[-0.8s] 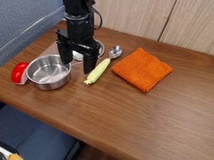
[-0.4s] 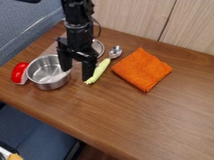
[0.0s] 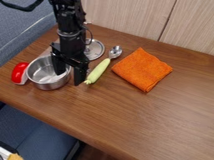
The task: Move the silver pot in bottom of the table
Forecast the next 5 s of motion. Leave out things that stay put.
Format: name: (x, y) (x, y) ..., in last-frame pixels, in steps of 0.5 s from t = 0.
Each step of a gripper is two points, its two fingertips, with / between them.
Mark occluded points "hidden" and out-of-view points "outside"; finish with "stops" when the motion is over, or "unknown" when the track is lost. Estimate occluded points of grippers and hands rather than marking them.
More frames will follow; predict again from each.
silver pot: (49, 72) (50, 72) (52, 70) (48, 62) (58, 59) (87, 69) (112, 101) (112, 103) stops
black robot gripper: (60, 74)/(78, 85) (61, 79)/(72, 89) (64, 82)/(68, 85) (61, 72)/(65, 76) (72, 70)/(76, 73) (100, 84)/(103, 87) (119, 120)/(123, 124) (117, 119)/(123, 129) (113, 116)/(123, 133) (108, 105)/(122, 129) (107, 90)/(123, 113)

